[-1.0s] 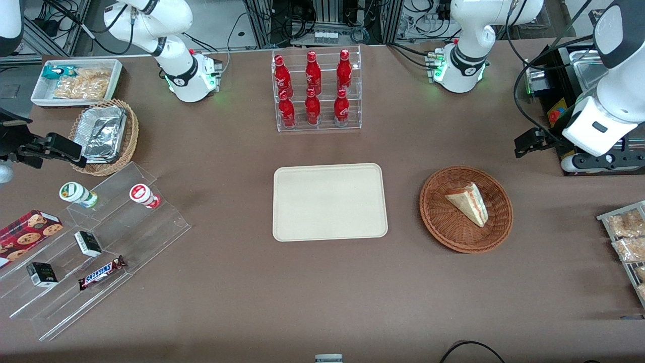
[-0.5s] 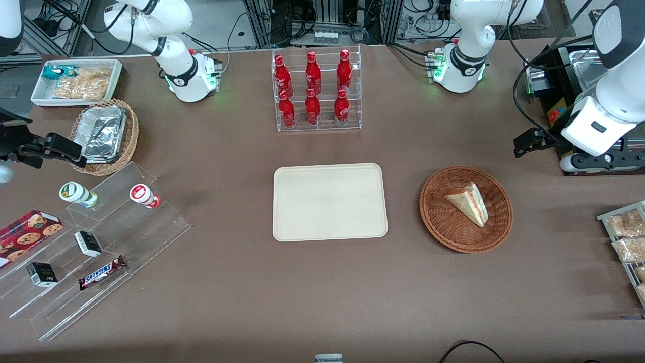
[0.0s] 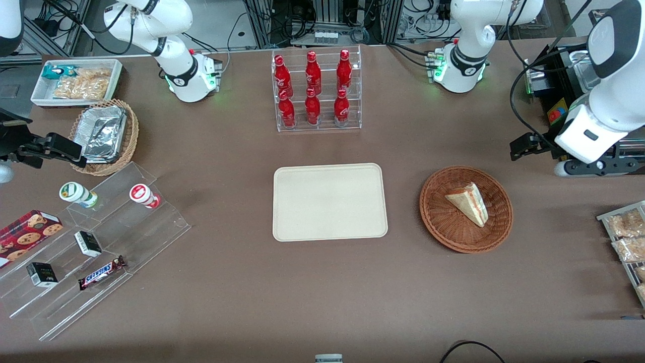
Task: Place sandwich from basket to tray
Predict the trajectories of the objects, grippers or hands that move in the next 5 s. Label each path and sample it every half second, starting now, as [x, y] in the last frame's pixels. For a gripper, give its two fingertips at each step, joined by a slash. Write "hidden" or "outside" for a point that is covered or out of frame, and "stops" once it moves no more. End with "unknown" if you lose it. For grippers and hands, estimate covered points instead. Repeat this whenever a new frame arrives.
triangular sandwich: [469, 203] [469, 203] [469, 203] [469, 203] [469, 203] [469, 203] [469, 203] [467, 203] [454, 204] [396, 206] [350, 203]
gripper: [513, 157]/[551, 155] [493, 176]/[528, 174] [472, 190]/[502, 189] [463, 191]/[490, 186] [468, 202]/[485, 182] [468, 205]/[477, 182] [464, 208]/[472, 187] [465, 202]/[468, 196] [455, 194]/[459, 192] [396, 196]/[401, 195] [351, 195]/[355, 193]

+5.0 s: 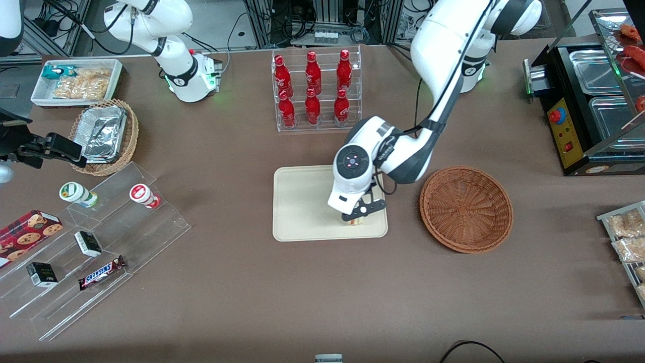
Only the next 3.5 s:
triangular sandwich: [352, 204] [335, 199] [329, 199] stops
gripper: [353, 195]/[357, 193] [327, 188]/[331, 186] [323, 193]/[335, 189] [317, 196]/[343, 186] [361, 198]/[390, 185] [423, 200]/[454, 187] [474, 174]/[509, 166] [516, 152]/[553, 151]

